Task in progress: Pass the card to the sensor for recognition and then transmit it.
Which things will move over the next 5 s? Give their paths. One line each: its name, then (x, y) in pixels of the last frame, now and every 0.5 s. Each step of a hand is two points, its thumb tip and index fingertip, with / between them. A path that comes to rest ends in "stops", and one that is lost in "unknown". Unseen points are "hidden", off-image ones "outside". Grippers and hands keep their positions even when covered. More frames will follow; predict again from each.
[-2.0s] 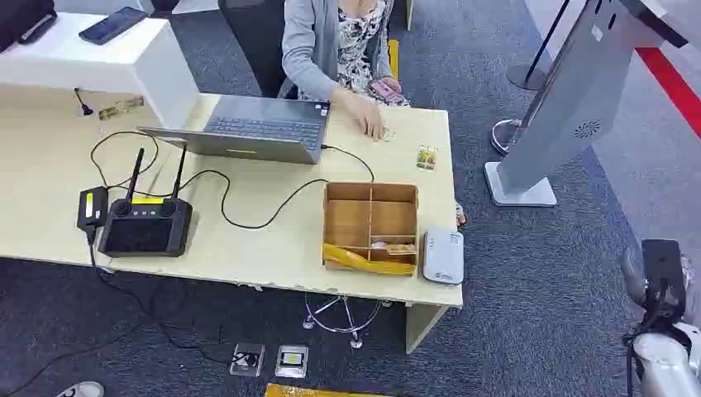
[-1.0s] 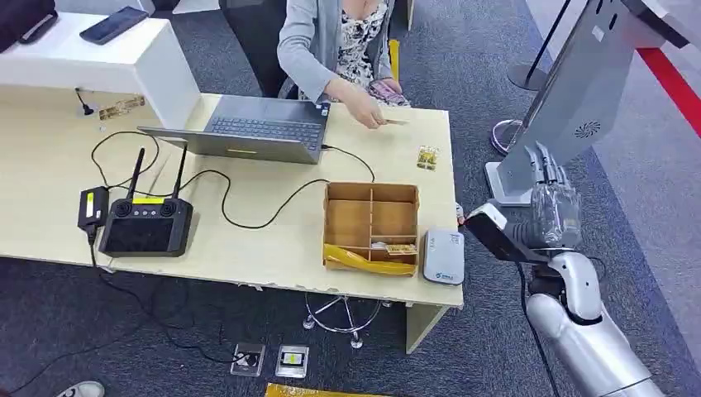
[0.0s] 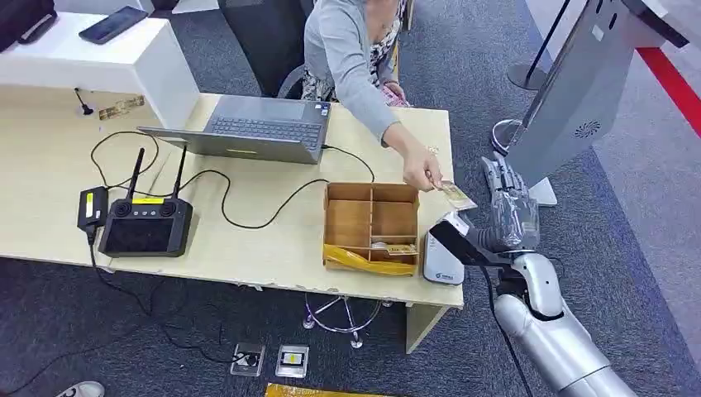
yellow and white card: (456, 195) (464, 198) (467, 201) (465, 203) (457, 216) (455, 227) (456, 236) (459, 242) (468, 246) (464, 217) (458, 186)
pink smartphone: (392, 97) (391, 97) (388, 98) (383, 98) (380, 98) stops
robot hand: (460, 218)/(483, 158) (473, 204)/(482, 177) (476, 200)/(478, 187) (472, 204)/(472, 191) (462, 217)/(457, 207) (459, 229)/(452, 220) (459, 239)/(452, 231) (463, 246)/(458, 238) (471, 248)/(467, 238) (467, 220)/(462, 211) (462, 185)/(460, 175)
human hand on the left: (440, 181)/(436, 189) (443, 171)/(435, 190) (421, 143)/(414, 164) (382, 104)/(380, 120) (366, 90)/(368, 103) stops
human hand on the right: (399, 91)/(395, 101) (399, 92)/(396, 102) (396, 92)/(394, 102) (391, 92)/(389, 103) stops

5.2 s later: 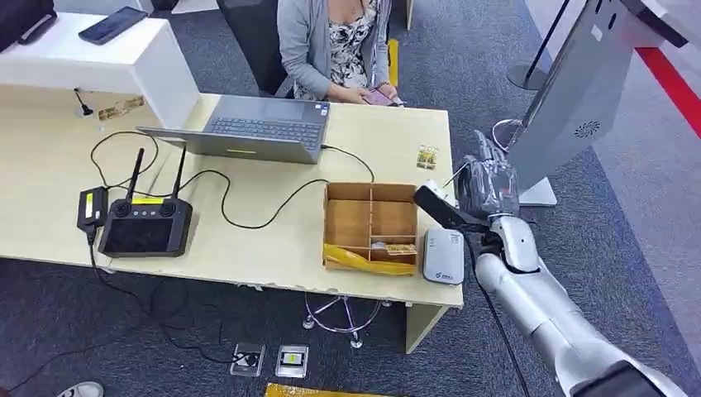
yellow and white card: (456, 175) (450, 165) (446, 162) (442, 160) (424, 149) (380, 134) stops
pink smartphone: (378, 98) (380, 98) (382, 98) (384, 100) (381, 100) (377, 98) (372, 96) (364, 90) (356, 87) (358, 93) (360, 98)
robot hand: (461, 173)/(459, 163) (457, 163)/(455, 153) (455, 159)/(451, 148) (449, 161)/(447, 148) (437, 168)/(442, 144) (420, 183)/(445, 139) (433, 210)/(461, 152) (419, 246)/(440, 184) (387, 270)/(404, 209) (379, 278)/(394, 220) (379, 274)/(392, 220)
human hand on the left: (368, 92)/(365, 103) (370, 91)/(366, 102) (389, 109)/(382, 122) (426, 153)/(421, 169) (420, 149)/(419, 165) (384, 122)/(373, 139) outside outside (310, 1)/(319, 0) (330, 6)/(338, 1) (345, 10)/(346, 1)
human hand on the right: (387, 93)/(386, 103) (388, 93)/(386, 103) (390, 95)/(388, 104) (393, 98)/(390, 105) (391, 97)/(388, 105) (386, 93)/(385, 103) (376, 88)/(379, 100) (369, 80)/(372, 94) (363, 79)/(363, 93) (364, 86)/(367, 99) (367, 91)/(370, 102)

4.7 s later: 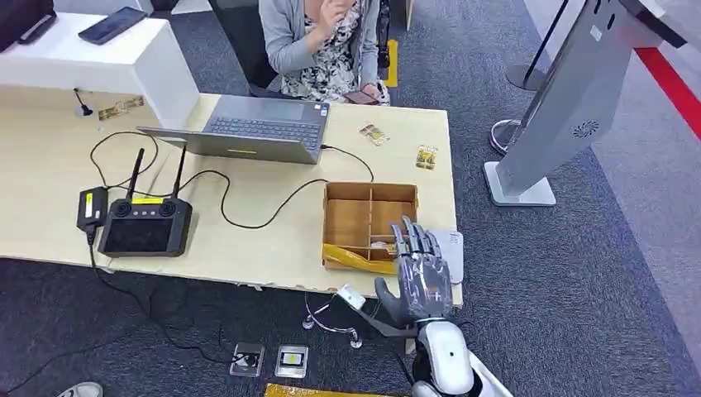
orange and white card: (401, 249) (401, 249) (401, 249) (401, 249) (401, 249) (401, 249) (401, 249) (401, 250) (396, 238) (383, 206) (369, 173)
robot hand: (379, 280)/(393, 224) (378, 269)/(390, 216) (380, 266)/(390, 213) (385, 267)/(397, 215) (390, 268)/(402, 217) (388, 271)/(400, 220) (391, 262)/(397, 230) (395, 258)/(396, 238) (394, 243)/(392, 228) (383, 209)/(381, 193) (372, 175)/(369, 158)
human hand on the left: (343, 9)/(350, 1) (348, 12)/(342, 0) (349, 26)/(344, 14) (349, 57)/(349, 54) (351, 86)/(350, 95) (354, 90)/(357, 101) (360, 92)/(363, 102) (343, 85)/(347, 90) (327, 79)/(332, 82) (336, 84)/(341, 90) (346, 90)/(350, 97)

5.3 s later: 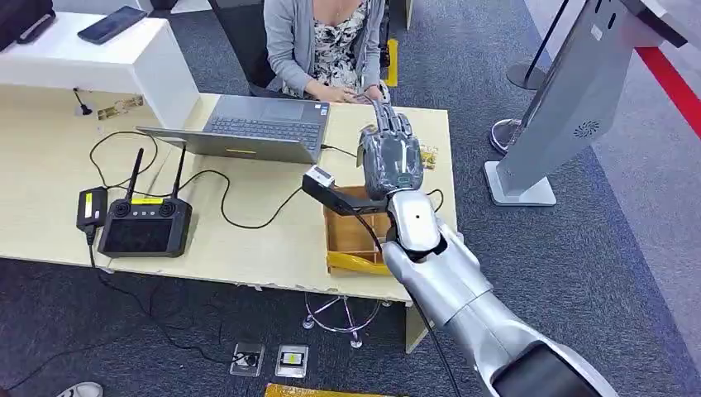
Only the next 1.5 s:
orange and white card: (360, 154) (360, 161) (375, 160) (375, 161)
robot hand: (365, 155)/(363, 137) (364, 162)/(363, 144) (378, 162)/(376, 144) (378, 163)/(373, 145)
human hand on the left: (352, 93)/(356, 102) (341, 64)/(344, 71) (358, 174)/(380, 133) (369, 172)/(380, 157)

